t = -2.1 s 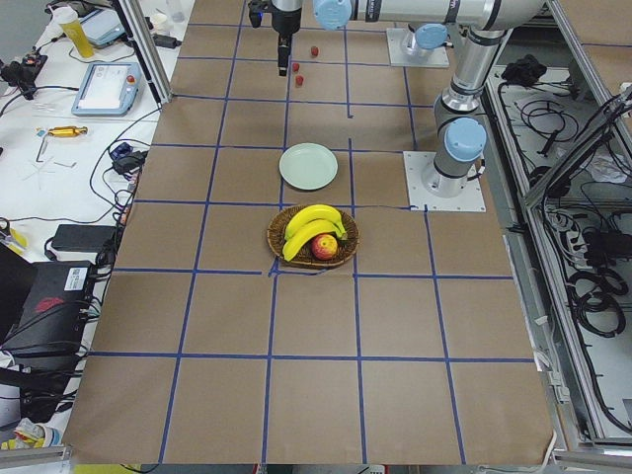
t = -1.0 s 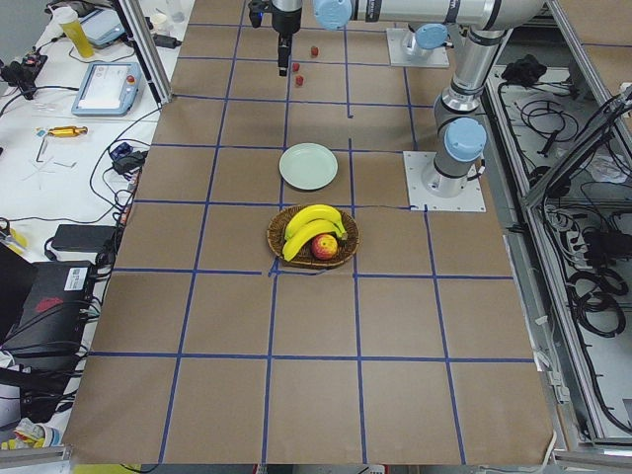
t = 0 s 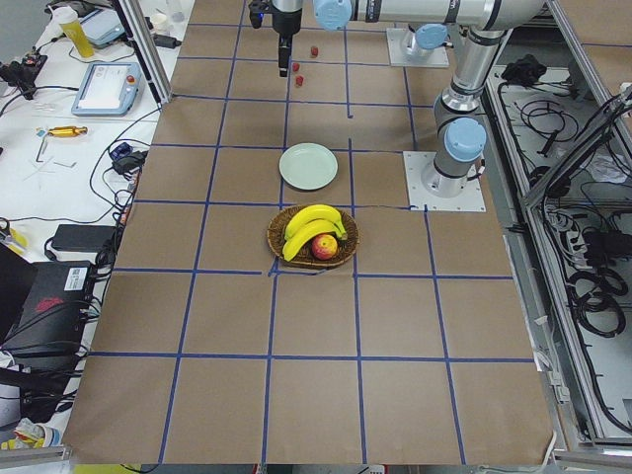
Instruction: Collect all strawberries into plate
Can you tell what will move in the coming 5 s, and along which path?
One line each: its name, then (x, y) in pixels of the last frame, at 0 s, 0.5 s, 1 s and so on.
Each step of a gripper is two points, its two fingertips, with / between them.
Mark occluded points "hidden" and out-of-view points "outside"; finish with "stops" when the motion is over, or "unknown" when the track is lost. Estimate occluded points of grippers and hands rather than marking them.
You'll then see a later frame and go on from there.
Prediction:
red strawberry: (314, 51) (314, 51) (314, 51) (314, 51) (312, 55) (308, 64) (303, 74) (305, 87) (307, 100) (308, 107) (308, 107)
robot's right gripper: outside (308, 32)/(308, 18) (314, 53)/(312, 39) (318, 55)/(316, 43) (319, 54)/(318, 48) (301, 48)/(301, 44) (304, 76)/(304, 73) (317, 103)/(318, 101) (316, 99)/(316, 92) (307, 80)/(308, 64) (303, 84)/(303, 69)

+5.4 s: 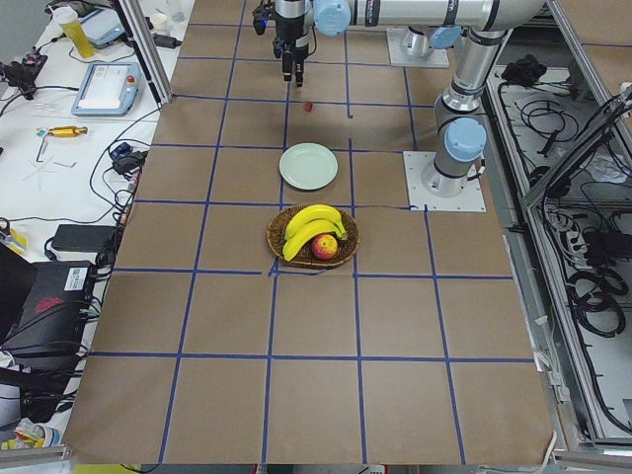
red strawberry: (299, 80) (300, 88) (301, 96) (305, 106) (312, 119) stops
red strawberry: (295, 67) hidden hidden hidden hidden (295, 67) (295, 67) (295, 67) (295, 67) (295, 67) (299, 84)
robot's right gripper: (301, 87)/(301, 74) (299, 85)/(299, 79) (294, 90)/(296, 86) (306, 110)/(308, 106) (309, 118)/(312, 107) (300, 98)/(302, 84) (295, 73)/(296, 59) (300, 71)/(299, 59) (299, 73)/(299, 63) (295, 70)/(295, 64) (288, 72)/(288, 68)

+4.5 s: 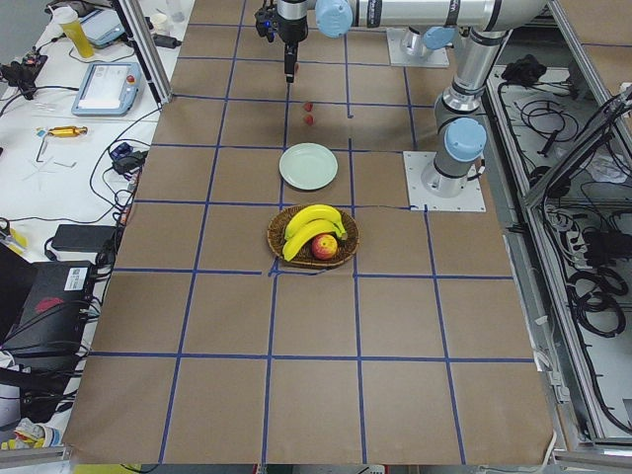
red strawberry: (295, 67) (299, 85) (302, 102) (305, 115) (306, 126) stops
robot's left gripper: (290, 83)/(292, 64) (290, 83)/(292, 65) (290, 82)/(292, 64) (290, 82)/(292, 63) (290, 82)/(292, 63) (290, 81)/(292, 63) (290, 82)/(292, 64) (290, 83)/(292, 64) (290, 83)/(292, 65) (290, 84)/(292, 66) (290, 99)/(292, 81)
robot's right gripper: (295, 70)/(295, 65) (287, 73)/(288, 69) (298, 102)/(300, 99) (310, 121)/(311, 118) (308, 126)/(311, 118) (293, 105)/(297, 93) (279, 65)/(284, 52) (283, 42)/(285, 28) (291, 14)/(292, 2) outside outside

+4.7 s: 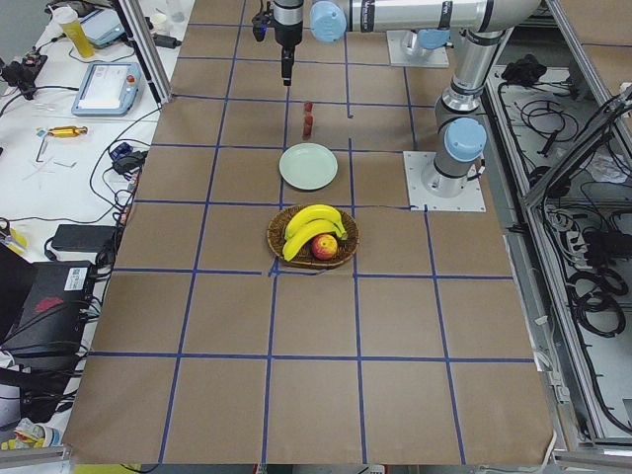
red strawberry: (307, 130) (307, 130) (307, 130) (307, 130) (306, 130) (306, 131) (306, 140) (306, 149) (306, 153) stops
robot's left gripper: (288, 86)/(290, 68) (295, 107)/(297, 89) (301, 123)/(303, 106) (306, 136)/(307, 119) (308, 141)/(309, 127) (304, 136)/(304, 129) (310, 141)/(311, 135) (310, 151)/(311, 143) (302, 125)/(302, 109) (306, 125)/(305, 110) (306, 126)/(306, 120)

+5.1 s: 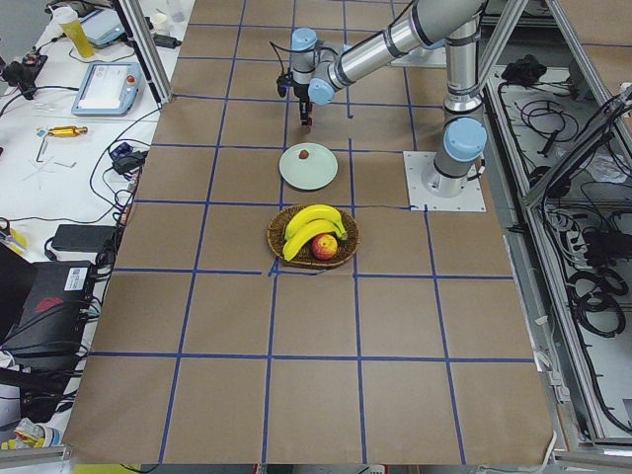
red strawberry: (308, 107) (308, 107) (308, 107) (308, 107) (308, 107) (306, 107) (305, 108) (304, 134) (303, 171) (305, 174) (307, 177)
red strawberry: (308, 120) (306, 142) (304, 161) (305, 164) stops
robot's left gripper: (305, 125)/(305, 120) (296, 141)/(296, 135) (302, 164)/(303, 157) (297, 143)/(299, 127) (303, 113)/(302, 97) (308, 115)/(307, 102) (305, 112)/(305, 106) (294, 134)/(294, 128) (302, 175)/(303, 169) (300, 157)/(302, 142) (295, 101)/(301, 84)

